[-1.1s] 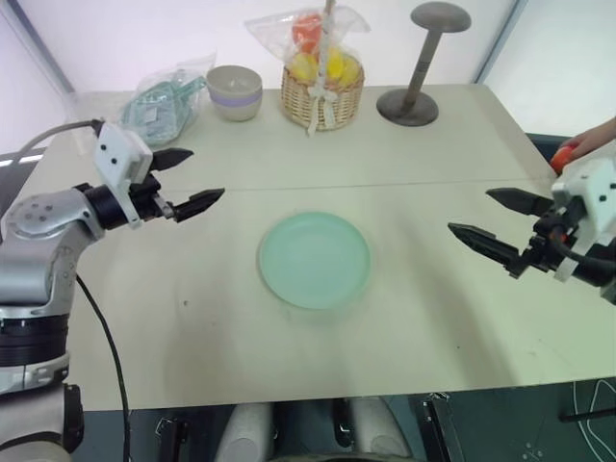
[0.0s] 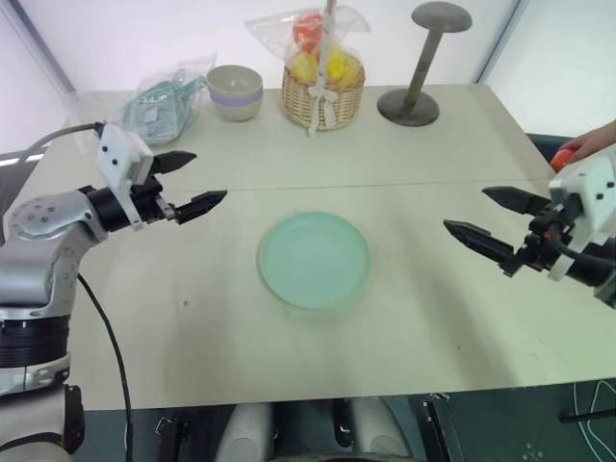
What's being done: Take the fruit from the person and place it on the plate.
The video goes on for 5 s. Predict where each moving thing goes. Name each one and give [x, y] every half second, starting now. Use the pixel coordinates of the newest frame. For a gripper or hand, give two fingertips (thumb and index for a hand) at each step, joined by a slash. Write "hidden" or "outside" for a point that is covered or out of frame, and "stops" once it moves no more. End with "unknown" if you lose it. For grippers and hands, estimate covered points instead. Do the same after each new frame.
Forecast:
red-yellow apple: [565, 163] [457, 25] [253, 61] [245, 70] [245, 79] [243, 82] [244, 86] [246, 87] [260, 114] [303, 193] [315, 223]
left gripper: [197, 155]/[228, 191] [198, 154]/[229, 190] [204, 141]/[237, 176] [218, 108]/[260, 138] [203, 84]/[253, 110] [215, 81]/[265, 104] [222, 76]/[275, 96] [225, 78]/[273, 99] [249, 105]/[281, 136] [299, 175]/[307, 218] [311, 206]/[315, 246]
right gripper: [481, 190]/[443, 221] [478, 191]/[440, 222] [478, 191]/[440, 221] [473, 190]/[435, 221] [472, 187]/[433, 218] [473, 186]/[434, 218] [472, 186]/[433, 218] [468, 188]/[430, 220] [445, 196]/[413, 233] [411, 199]/[385, 242] [410, 207]/[384, 248]
person's hand: [569, 160]/[557, 149] [458, 0]/[460, 17] [246, 29]/[259, 50] [238, 42]/[255, 58] [238, 50]/[256, 66] [236, 54]/[254, 68] [236, 60]/[256, 72] [250, 47]/[264, 69] [296, 8]/[286, 59] outside outside

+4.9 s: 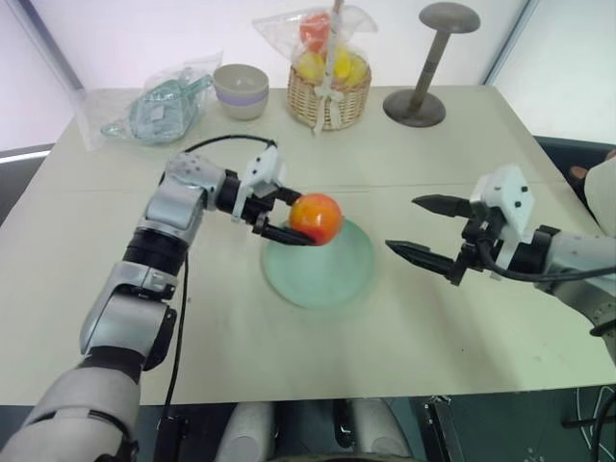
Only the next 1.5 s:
red-yellow apple: [316, 218] [310, 242] [307, 247] [303, 251]
left gripper: [311, 201]/[317, 242] [310, 225]/[310, 264] [314, 216]/[311, 257] [319, 201]/[314, 242]
right gripper: [412, 200]/[385, 242] [402, 233]/[381, 274] [402, 242]/[382, 283] [403, 242]/[383, 284]

